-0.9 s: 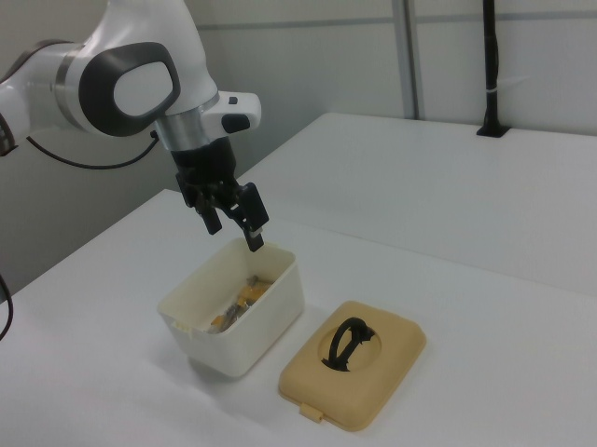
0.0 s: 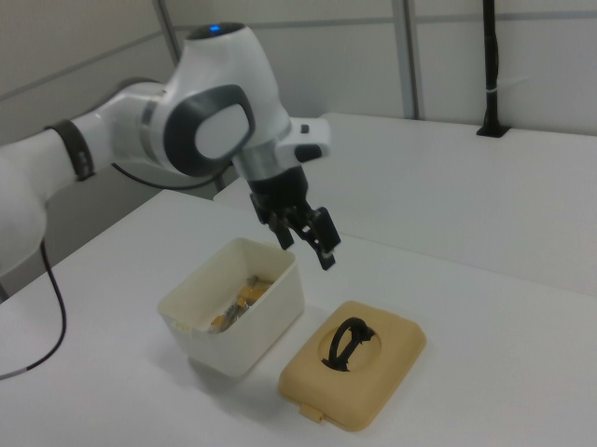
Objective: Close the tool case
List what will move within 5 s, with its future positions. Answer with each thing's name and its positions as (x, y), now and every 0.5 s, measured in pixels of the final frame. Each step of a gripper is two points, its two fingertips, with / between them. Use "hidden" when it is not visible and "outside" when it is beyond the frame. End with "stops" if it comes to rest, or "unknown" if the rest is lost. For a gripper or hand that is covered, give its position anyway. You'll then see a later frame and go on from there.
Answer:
tan case lid with black handle: (353, 365) (353, 365) (353, 365) (353, 365) (353, 365) (352, 365) (352, 365) (355, 349) (350, 327) (310, 300) (260, 283)
gripper: (328, 265)/(291, 248) (352, 295)/(314, 281) (363, 314)/(322, 302) (361, 325)/(322, 312) (359, 335)/(324, 323) (350, 335)/(333, 330) (344, 334)/(339, 333) (355, 323)/(350, 321) (345, 294)/(340, 292) (302, 265)/(297, 263) (243, 244)/(239, 243)

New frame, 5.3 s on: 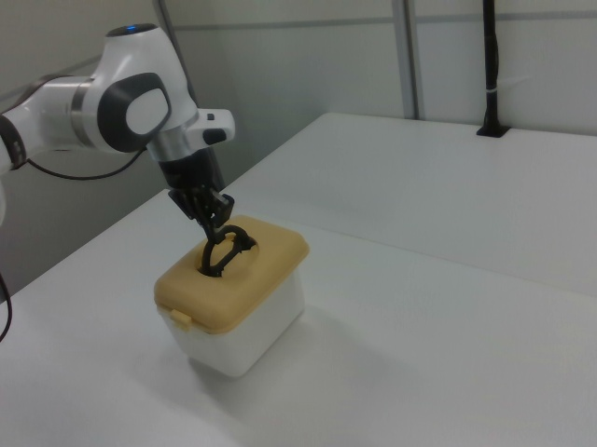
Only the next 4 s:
gripper: (222, 242)/(218, 240) (207, 245)/(203, 244) (215, 242)/(211, 241) (214, 250)/(211, 249) (218, 252)/(210, 250) (237, 249)/(212, 240) (251, 238)/(218, 227) (246, 251)/(207, 238) (256, 258)/(216, 244)

